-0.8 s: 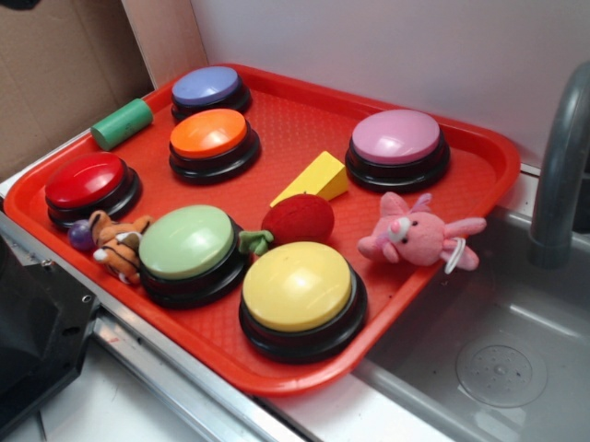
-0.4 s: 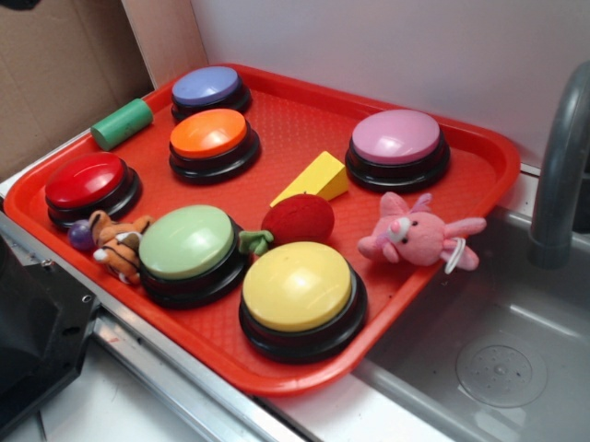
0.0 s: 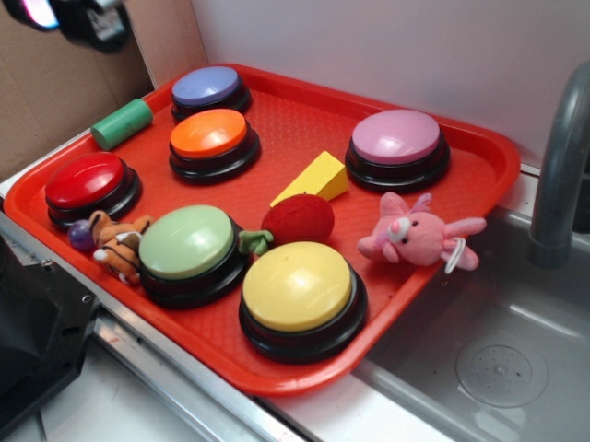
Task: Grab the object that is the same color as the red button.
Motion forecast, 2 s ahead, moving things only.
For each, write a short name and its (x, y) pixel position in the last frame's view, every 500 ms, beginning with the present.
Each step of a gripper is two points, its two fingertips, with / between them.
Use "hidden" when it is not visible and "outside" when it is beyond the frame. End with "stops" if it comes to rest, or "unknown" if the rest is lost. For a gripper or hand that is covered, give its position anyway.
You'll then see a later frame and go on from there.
robot's right gripper: (55, 33)/(105, 45) (185, 108)/(243, 125) (246, 182)/(304, 209) (264, 215)/(320, 242) (280, 225)/(315, 240)

